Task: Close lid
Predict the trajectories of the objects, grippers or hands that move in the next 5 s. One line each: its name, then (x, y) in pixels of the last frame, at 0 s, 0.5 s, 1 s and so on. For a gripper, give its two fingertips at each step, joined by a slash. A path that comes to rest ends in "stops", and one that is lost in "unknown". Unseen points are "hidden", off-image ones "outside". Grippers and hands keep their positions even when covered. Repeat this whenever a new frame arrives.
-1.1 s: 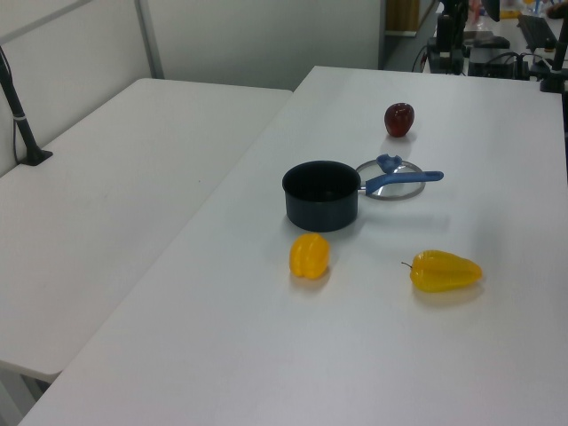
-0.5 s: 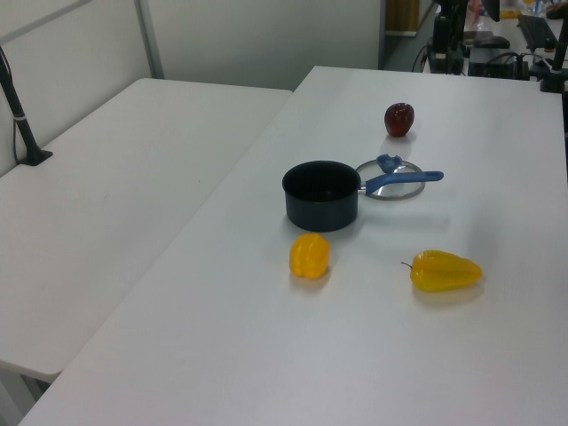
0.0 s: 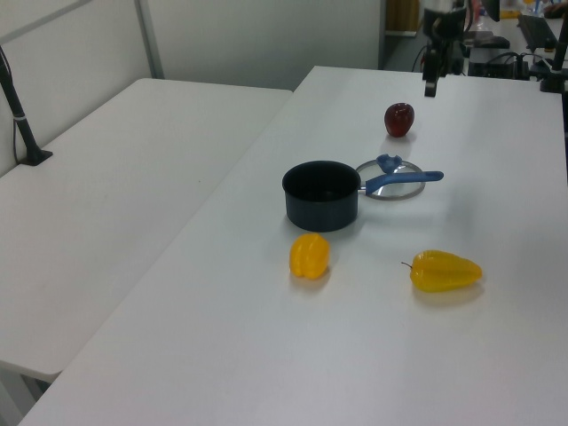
glass lid with blue knob: (390, 178) (390, 178) (390, 178) (390, 178) (390, 178) (390, 169) (375, 141) (340, 145) (325, 165) (320, 170) (321, 172)
gripper: (440, 77)/(430, 96) (416, 118)/(408, 137) (399, 149)/(393, 167) (393, 154)/(387, 171) (388, 159)/(383, 172) (393, 155)/(389, 166) (377, 116)/(371, 127) (339, 124)/(337, 138) (319, 148)/(317, 162) (319, 151)/(317, 164) (319, 152)/(318, 166)

